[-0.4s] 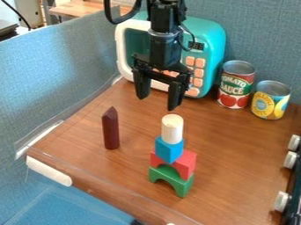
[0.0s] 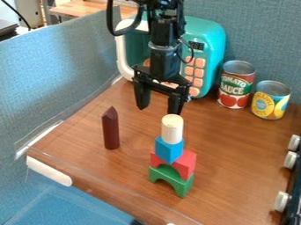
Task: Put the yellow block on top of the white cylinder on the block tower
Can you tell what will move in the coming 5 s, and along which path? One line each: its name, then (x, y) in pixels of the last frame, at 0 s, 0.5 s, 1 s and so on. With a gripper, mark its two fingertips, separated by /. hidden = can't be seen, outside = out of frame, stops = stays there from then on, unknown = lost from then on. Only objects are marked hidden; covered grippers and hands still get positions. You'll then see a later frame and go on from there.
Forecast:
yellow block: hidden hidden hidden hidden hidden (167, 121) (165, 66) (162, 52) (159, 77) (161, 94) (165, 104)
black robot gripper: (142, 108)/(173, 118) (146, 116)/(177, 126) (149, 124)/(180, 133) (152, 133)/(184, 140) (154, 134)/(180, 140) (154, 123)/(175, 128) (151, 67)/(175, 70) (147, 49)/(172, 56) (145, 74)/(168, 82) (147, 91)/(170, 100) (151, 101)/(174, 111)

